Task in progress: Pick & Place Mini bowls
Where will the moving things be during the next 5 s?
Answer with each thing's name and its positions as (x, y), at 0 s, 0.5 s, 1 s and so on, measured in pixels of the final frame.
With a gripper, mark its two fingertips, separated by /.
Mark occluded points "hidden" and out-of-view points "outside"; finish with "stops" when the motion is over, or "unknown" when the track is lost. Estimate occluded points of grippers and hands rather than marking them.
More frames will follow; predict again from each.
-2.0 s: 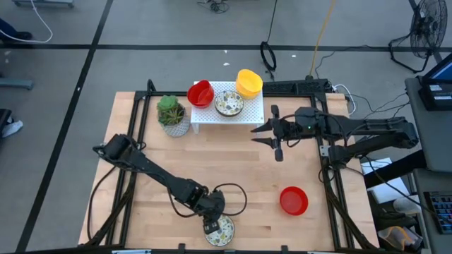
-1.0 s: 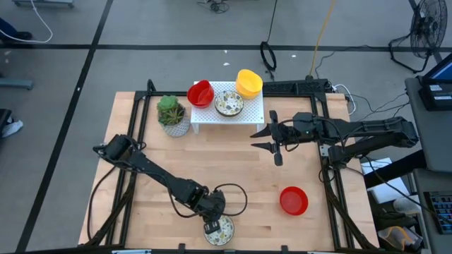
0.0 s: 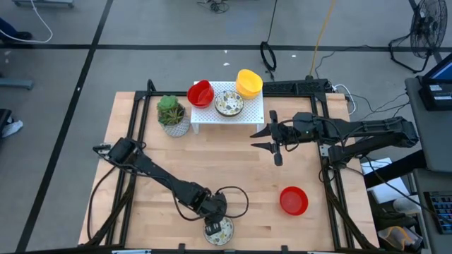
floral patterned mini bowl: (219, 230) (222, 208) (226, 186) (233, 132) (230, 107) (229, 101) stops
robot's left gripper: (214, 215)/(216, 219) (216, 216)/(216, 217) (222, 184)/(222, 185) (230, 126)/(230, 126) (226, 98)/(227, 98) (223, 96)/(224, 97) (221, 94)/(222, 95) (219, 90)/(220, 91) (223, 92)/(225, 93) (224, 93)/(225, 94) (223, 89)/(228, 91)
robot's right gripper: (251, 144)/(251, 137) (252, 145)/(251, 138) (257, 155)/(255, 149) (265, 165)/(264, 159) stops

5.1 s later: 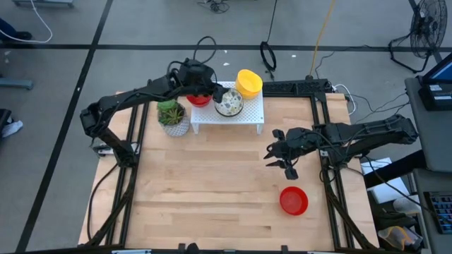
red mini bowl: (294, 201) (294, 201) (294, 201) (294, 201) (294, 198) (294, 194) (284, 190) (261, 195) (243, 194) (239, 200) (239, 203)
robot's left gripper: (224, 87)/(229, 90) (231, 117)/(233, 123) (232, 150)/(232, 158) (231, 161)/(231, 170) (231, 163)/(230, 172) (231, 162)/(230, 172) (231, 161)/(230, 171) (228, 171)/(224, 182) (236, 186)/(230, 196) (235, 194)/(227, 203) (231, 201)/(223, 209)
robot's right gripper: (266, 165)/(264, 159) (276, 197)/(274, 191) (285, 216)/(285, 210) (287, 212)/(289, 207) (284, 210)/(287, 206) (290, 205)/(291, 203) (280, 202)/(280, 202) (264, 209)/(264, 209) (248, 208)/(248, 208) (247, 212)/(247, 212) (248, 214)/(248, 214)

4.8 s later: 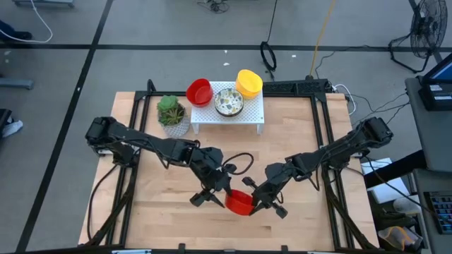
red mini bowl: (239, 202) (239, 203) (239, 205) (237, 207) (234, 207) (236, 176) (221, 106) (201, 80) (201, 84) (199, 90) (199, 93)
robot's left gripper: (231, 200)/(223, 209) (230, 202)/(222, 210) (228, 205)/(219, 213) (227, 206)/(223, 209) (222, 210)/(221, 211) (228, 193)/(228, 193) (224, 118)/(224, 119) (207, 90)/(207, 90) (209, 93)/(210, 93) (204, 99)/(204, 99) (203, 98)/(205, 101)
robot's right gripper: (248, 214)/(248, 214) (248, 214)/(248, 214) (249, 217)/(249, 217) (248, 217)/(248, 217) (250, 219)/(245, 214) (272, 189)/(267, 180) (276, 177)/(273, 169) stops

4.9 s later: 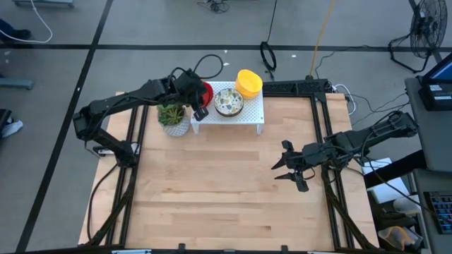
robot's left gripper: (204, 98)/(205, 101) (207, 98)/(210, 103) (181, 104)/(184, 110) (160, 117)/(163, 122) (183, 138)/(183, 143) (186, 153)/(185, 158) (185, 153)/(185, 158) (184, 154)/(185, 159) (185, 154)/(185, 159) (183, 152)/(183, 157) (179, 146)/(179, 150)
robot's right gripper: (275, 178)/(272, 170) (275, 178)/(272, 170) (282, 174)/(279, 166) (282, 170)/(280, 162) (282, 170)/(280, 163) (282, 171)/(279, 163) (282, 172)/(279, 164) (282, 171)/(279, 164) (280, 167)/(279, 159) (280, 166)/(279, 159) (283, 164)/(281, 156)

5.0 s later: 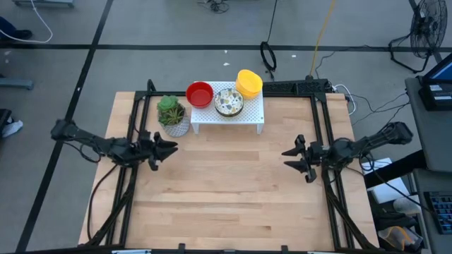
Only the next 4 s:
robot's left gripper: (179, 146)/(179, 150) (174, 132)/(174, 136) (169, 125)/(168, 128) stops
robot's right gripper: (283, 164)/(281, 156) (285, 153)/(284, 146) (287, 146)/(286, 139) stops

